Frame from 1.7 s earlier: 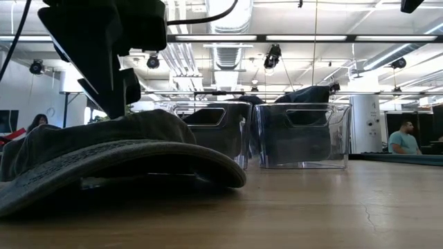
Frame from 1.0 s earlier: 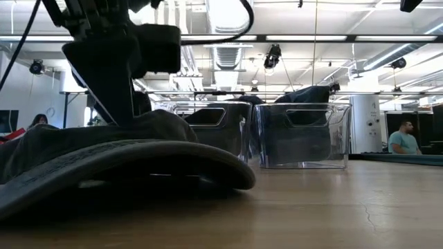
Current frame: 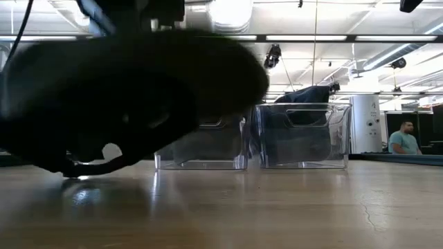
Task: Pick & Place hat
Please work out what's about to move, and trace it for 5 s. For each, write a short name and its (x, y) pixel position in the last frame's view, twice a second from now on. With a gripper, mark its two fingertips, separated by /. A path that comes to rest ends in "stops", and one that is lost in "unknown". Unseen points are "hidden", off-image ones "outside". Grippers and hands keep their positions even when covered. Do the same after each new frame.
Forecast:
dark gray baseball cap: (128, 99) (149, 84) (170, 69) (190, 54) (206, 60) (207, 96) (205, 116) (206, 120) stops
robot's left gripper: (136, 40)/(136, 40) outside outside (185, 26)/(185, 26) (201, 28)/(201, 28) (195, 80)/(195, 80) (195, 109)/(195, 109) (207, 96)/(206, 101) (212, 74)/(209, 82) outside outside
robot's right gripper: (406, 11)/(406, 11) (406, 11)/(406, 11) (402, 12)/(402, 12) (401, 12)/(400, 12) (396, 14)/(396, 14) (396, 13)/(396, 13) (396, 13)/(396, 13) (396, 13)/(396, 13) (396, 13)/(396, 13) (398, 9)/(398, 9) outside

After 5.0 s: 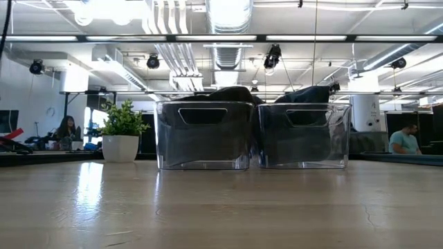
robot's left gripper: outside (115, 5)/(120, 0) (97, 52)/(102, 43) (86, 85)/(90, 74) (70, 126)/(74, 115) (68, 129)/(72, 120) (68, 127)/(72, 118) (68, 128)/(72, 119) (70, 125)/(75, 114) (78, 123)/(88, 113) (78, 123)/(89, 110)
robot's right gripper: outside outside outside outside (436, 33)/(436, 33) (421, 69)/(421, 69) (430, 94)/(430, 94) (424, 94)/(424, 94) (363, 108)/(363, 108) (352, 104)/(352, 104) (356, 88)/(356, 88)

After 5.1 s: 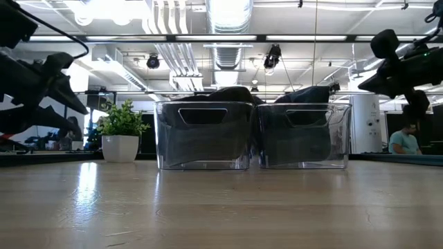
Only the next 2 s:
robot's left gripper: (77, 125)/(87, 112) (76, 128)/(87, 115) (76, 128)/(87, 115) (90, 111)/(98, 98) (99, 62)/(84, 43)

